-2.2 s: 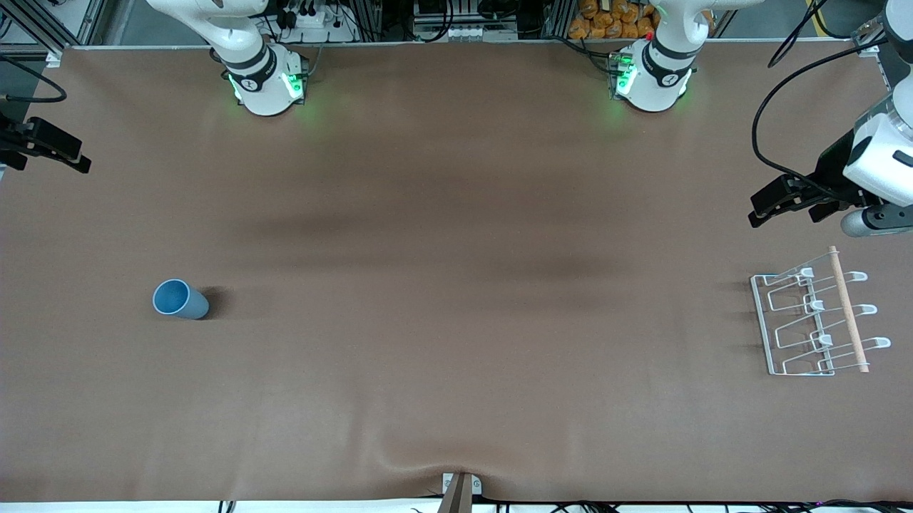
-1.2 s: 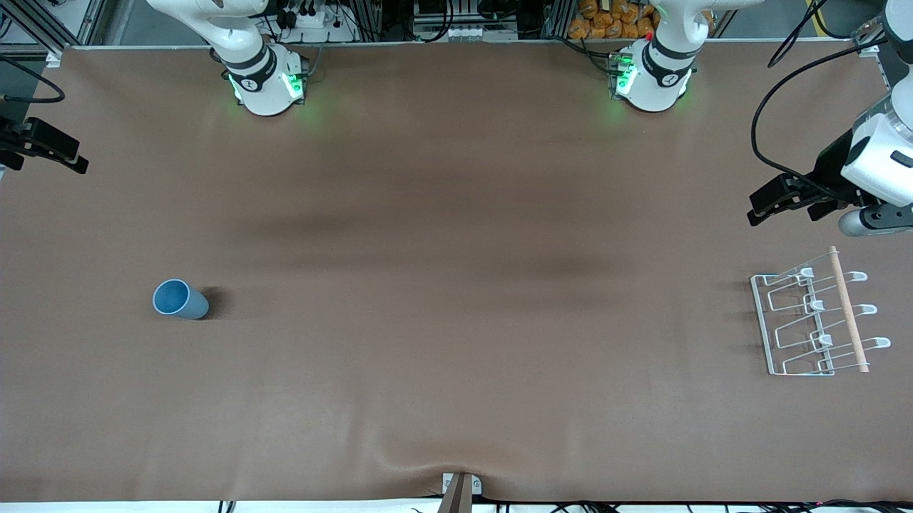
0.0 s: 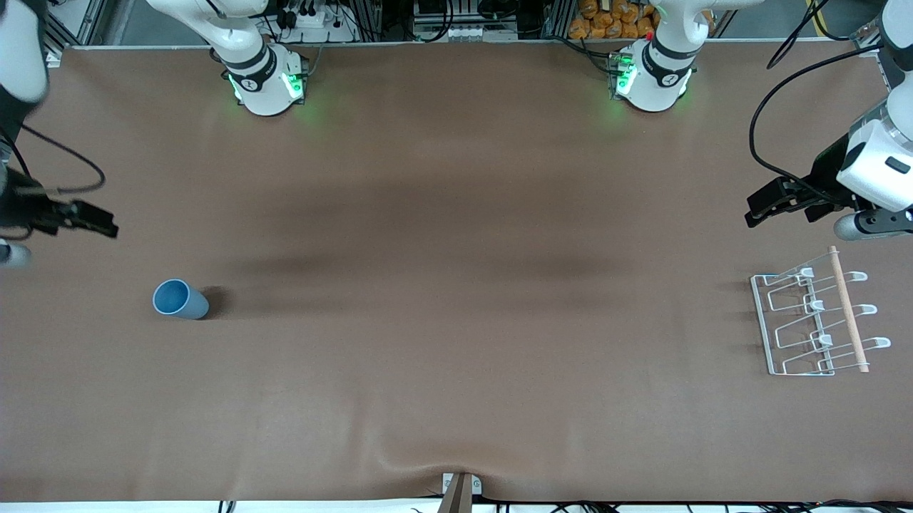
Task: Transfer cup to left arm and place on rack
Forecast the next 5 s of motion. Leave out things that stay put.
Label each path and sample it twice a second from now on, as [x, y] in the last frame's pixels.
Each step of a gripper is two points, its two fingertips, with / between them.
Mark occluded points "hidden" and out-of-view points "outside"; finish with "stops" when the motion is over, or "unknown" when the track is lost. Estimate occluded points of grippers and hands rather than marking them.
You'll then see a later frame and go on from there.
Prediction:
blue plastic cup: [180, 299] [180, 299] [180, 299] [180, 299] [180, 300] [186, 301] [204, 304] [303, 294] [405, 266] [482, 236] [531, 211]
robot's left gripper: [750, 223]/[804, 218] [746, 227]/[799, 222] [744, 229]/[798, 223] [741, 232]/[793, 226] [739, 233]/[791, 228] [738, 233]/[791, 228] [722, 232]/[765, 227] [690, 231]/[714, 210] [642, 220]/[654, 177] [592, 233]/[601, 180] [579, 257]/[584, 203]
robot's right gripper: [59, 231]/[114, 234] [95, 279]/[141, 279] [113, 298]/[154, 296] [125, 300]/[164, 297] [148, 299]/[165, 298] [160, 300]/[162, 300] [180, 306]/[183, 305] [276, 298]/[278, 298] [387, 267]/[388, 266] [467, 229]/[469, 229] [510, 205]/[512, 205]

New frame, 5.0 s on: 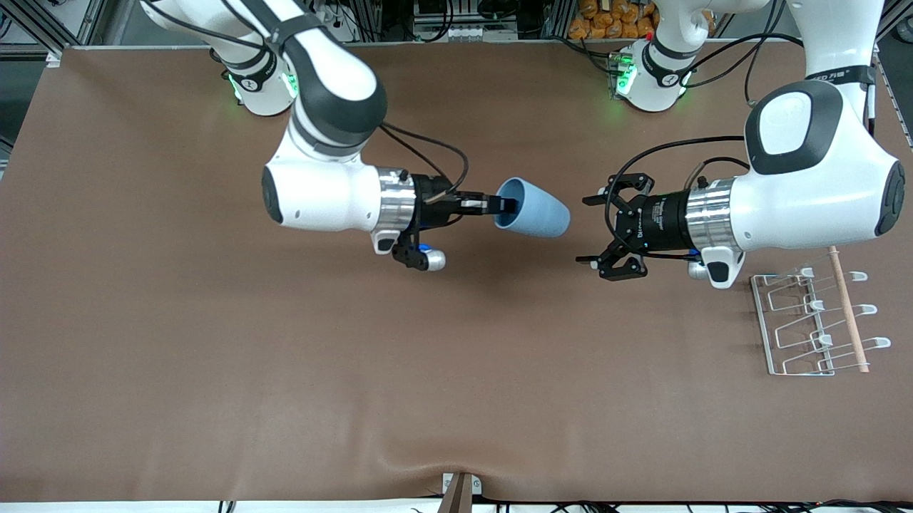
blue plastic cup: [534, 209] [547, 212] [549, 214] [550, 212] [571, 219] [601, 230] [665, 236] [733, 243] [806, 255] [849, 263] [853, 266]
robot's left gripper: [579, 257]/[584, 203] [559, 246]/[567, 193] [555, 245]/[565, 194] [550, 240]/[560, 200] [557, 242]/[567, 205] [604, 258]/[616, 223] [671, 265]/[685, 230] [748, 266]/[761, 231] [824, 273]/[838, 236] [841, 280]/[850, 244] [859, 284]/[865, 248]
robot's right gripper: [512, 205]/[514, 205] [529, 208]/[531, 208] [530, 210]/[532, 210] [531, 207]/[533, 207] [522, 209]/[539, 210] [494, 223]/[525, 227] [392, 255]/[429, 255] [264, 255]/[309, 250] [100, 213]/[154, 214] [39, 165]/[96, 166] [36, 162]/[93, 164]

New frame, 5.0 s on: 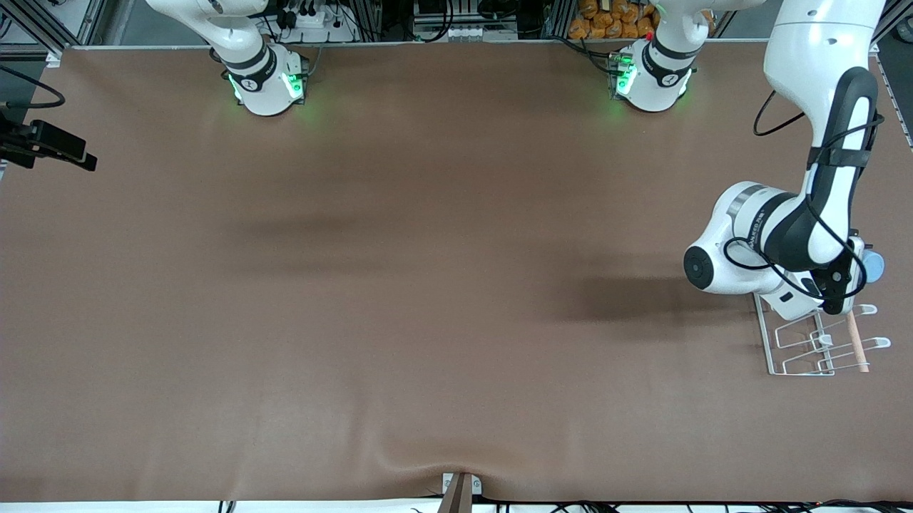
blue plastic cup: [854, 266] [845, 267] [848, 268] [842, 270] [835, 271] [830, 272] hidden hidden hidden hidden hidden
robot's left gripper: [858, 284]/[865, 248] [851, 281]/[857, 246] [857, 282]/[862, 248] [852, 284]/[857, 249] [843, 284]/[849, 251] [836, 290]/[844, 248] [843, 294]/[857, 251] [861, 299]/[890, 255] [843, 306]/[878, 264] [822, 316]/[865, 278] [808, 329]/[859, 300]

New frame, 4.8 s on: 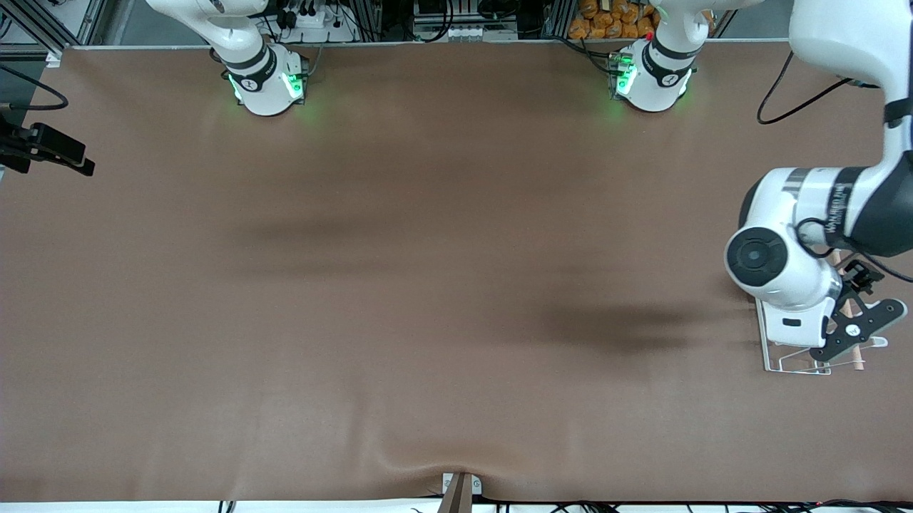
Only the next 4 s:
robot's left gripper: [814, 324]/[863, 291] [782, 325]/[831, 299] [751, 304]/[802, 285] [747, 274]/[797, 261] [754, 234]/[808, 226] [740, 227]/[796, 221] [763, 215]/[820, 209] [774, 215]/[832, 209] [774, 216]/[832, 210]

